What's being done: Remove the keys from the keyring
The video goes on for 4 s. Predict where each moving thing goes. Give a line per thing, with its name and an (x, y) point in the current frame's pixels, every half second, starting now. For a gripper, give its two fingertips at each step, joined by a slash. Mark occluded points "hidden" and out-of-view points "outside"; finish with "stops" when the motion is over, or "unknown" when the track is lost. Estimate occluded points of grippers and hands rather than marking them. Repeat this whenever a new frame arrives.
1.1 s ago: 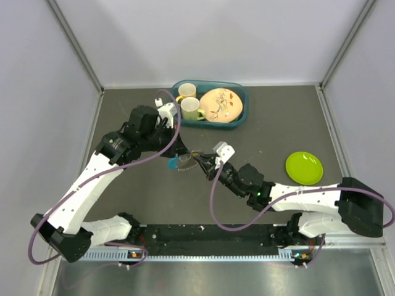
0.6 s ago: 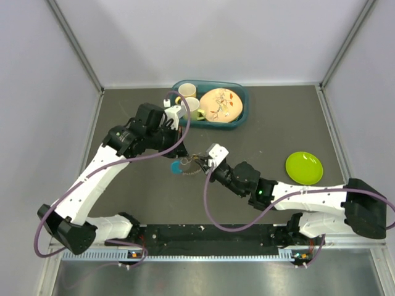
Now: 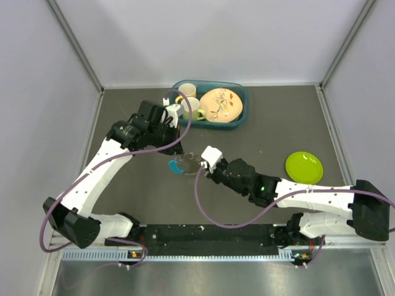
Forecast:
large metal keyring with blue handle: (185, 164) (177, 163) (165, 153) (153, 134) (150, 147) (150, 155) stops
robot's left gripper: (183, 153)/(183, 153) (177, 150)/(177, 150) (161, 146)/(161, 146) (147, 124)/(147, 124) (148, 164)/(148, 164) (152, 170)/(160, 164) (165, 155)/(179, 154) (170, 147)/(180, 160) (167, 147)/(178, 162)
robot's right gripper: (203, 162)/(203, 162) (207, 160)/(207, 160) (231, 158)/(231, 158) (226, 162)/(244, 158) (233, 158)/(253, 153) (238, 154)/(259, 151) (246, 143)/(268, 141) (262, 151)/(282, 148) (262, 152)/(282, 149)

